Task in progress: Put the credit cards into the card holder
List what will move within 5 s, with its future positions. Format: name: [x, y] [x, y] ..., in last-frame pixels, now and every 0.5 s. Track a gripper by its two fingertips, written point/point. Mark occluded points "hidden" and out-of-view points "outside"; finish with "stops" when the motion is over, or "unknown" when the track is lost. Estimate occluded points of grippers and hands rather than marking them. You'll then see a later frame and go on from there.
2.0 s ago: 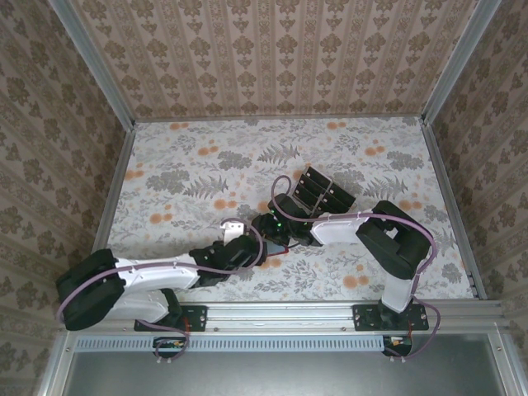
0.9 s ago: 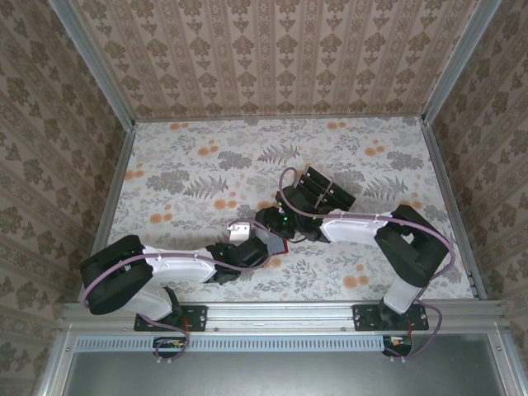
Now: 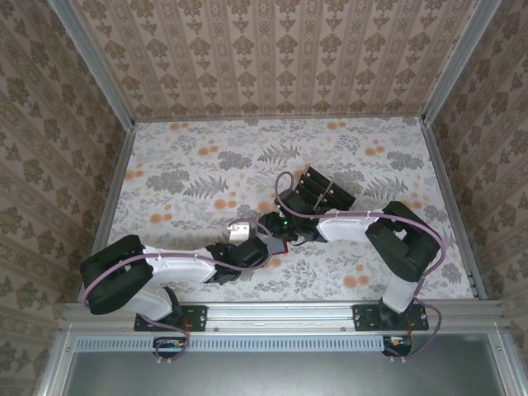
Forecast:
robot's left gripper: [230, 246]/[259, 247] [228, 244]/[257, 245] [210, 236]/[240, 232] [193, 241]/[222, 234] [191, 244]/[220, 236] [193, 238]/[222, 231] [195, 239]/[224, 233] stops
robot's right gripper: [260, 228]/[272, 231] [255, 231]/[267, 234] [244, 231]/[256, 234] [234, 235]/[246, 237] [245, 200]/[258, 201] [299, 182]/[312, 180] [321, 208]/[334, 204] [324, 213]/[336, 209] [325, 213]/[330, 211] [319, 217]/[325, 215] [321, 216]/[325, 214]

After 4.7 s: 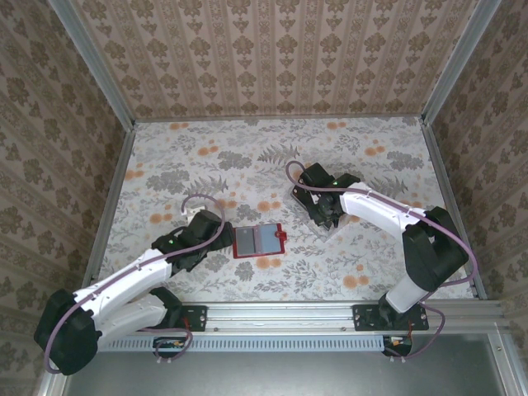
black credit card: [318, 215] [317, 212] [314, 208] [281, 223] [265, 231] [265, 234] [266, 235] [266, 235] [266, 233] [259, 226] [258, 230]
robot's left gripper: [197, 237]/[226, 230] [198, 237]/[226, 230] [199, 237]/[227, 230] [198, 239]/[227, 233] [198, 243]/[227, 238] [205, 239]/[234, 236] [212, 238]/[240, 236] [213, 241]/[241, 240] [209, 244]/[237, 240] stops
robot's right gripper: [320, 217]/[325, 214] [322, 215]/[324, 214] [317, 209]/[317, 209] [284, 217]/[285, 217] [265, 229]/[265, 229] [270, 233]/[270, 233] [270, 234]/[271, 234] [270, 234]/[271, 234] [269, 233]/[269, 233] [264, 226]/[265, 226] [263, 230]/[263, 230]

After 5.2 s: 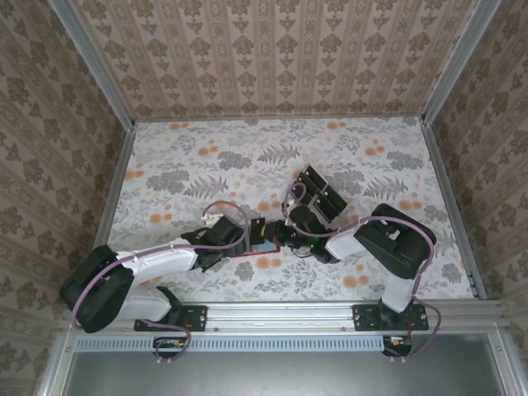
black credit card: [257, 231] [257, 235] [255, 238] [252, 238] [250, 238] [248, 238] [248, 238] [247, 238] [242, 237] [238, 240] [238, 242]
robot's left gripper: [208, 244]/[237, 240] [208, 244]/[237, 240] [208, 244]/[237, 240] [208, 244]/[236, 240] [201, 242]/[229, 236] [193, 248]/[221, 241] [193, 249]/[221, 243] [193, 249]/[221, 243] [193, 249]/[221, 243] [193, 249]/[221, 243] [188, 243]/[216, 235]
robot's right gripper: [263, 231]/[263, 231] [262, 235]/[262, 236] [261, 239]/[261, 239] [256, 238]/[257, 238] [254, 239]/[255, 239] [252, 237]/[259, 238] [255, 237]/[261, 238] [254, 236]/[256, 236] [249, 235]/[250, 235] [242, 237]/[246, 238] [244, 235]/[251, 235]

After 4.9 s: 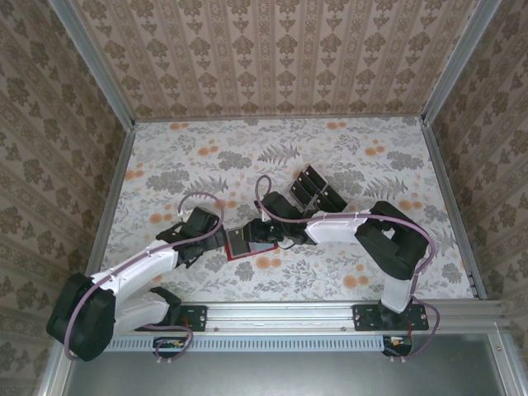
robot's right gripper: [244, 236]/[251, 236] [245, 237]/[250, 237] [246, 241]/[248, 241] [242, 243]/[243, 243] [236, 242]/[244, 242] [235, 239]/[244, 239] [249, 241]/[258, 239] [263, 230]/[271, 228] [256, 235]/[265, 233] [245, 244]/[254, 241] [257, 238]/[267, 234]

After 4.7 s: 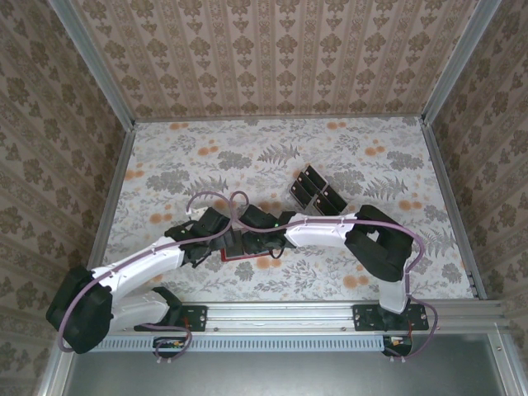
red card holder: [247, 243] [251, 242] [256, 242] stops
black credit card: [233, 243] [238, 242] [243, 242] [246, 241] [245, 241] [244, 241] [243, 242] hidden hidden hidden hidden
robot's left gripper: [197, 241]/[225, 233] [196, 241]/[225, 233] [197, 241]/[225, 233] [198, 243]/[227, 236] [201, 241]/[230, 235] [201, 242]/[230, 236] [211, 248]/[239, 246] [220, 247]/[249, 247] [225, 246]/[253, 246] stops
robot's right gripper: [248, 244]/[258, 241] [260, 234]/[270, 230] [273, 232]/[284, 230] [266, 233]/[278, 232] [261, 236]/[272, 234] [251, 237]/[262, 237] [248, 234]/[258, 238] [249, 233]/[258, 237] [249, 232]/[258, 237] [253, 227]/[263, 232] [260, 226]/[270, 230]

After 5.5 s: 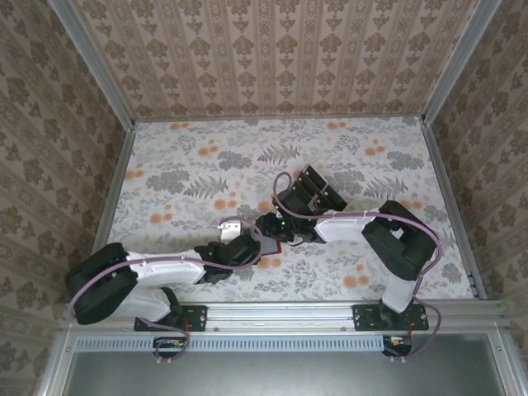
black credit card: [326, 209] [326, 209] [326, 209] [326, 209] [326, 209] [326, 209] [325, 208] [320, 206] [314, 202] [306, 202] [264, 232]
robot's left gripper: [224, 245]/[253, 245] [200, 235]/[228, 227] [193, 243]/[221, 234] [199, 244]/[227, 236] [209, 240]/[238, 236] stops
robot's right gripper: [256, 229]/[266, 233] [233, 231]/[243, 233] [230, 235]/[241, 237] [259, 195]/[270, 195] [315, 198]/[327, 195] [322, 200]/[333, 197] [321, 205]/[329, 202] [322, 205]/[326, 203] [321, 201]/[322, 201] [308, 194]/[309, 194] [264, 228]/[265, 228]

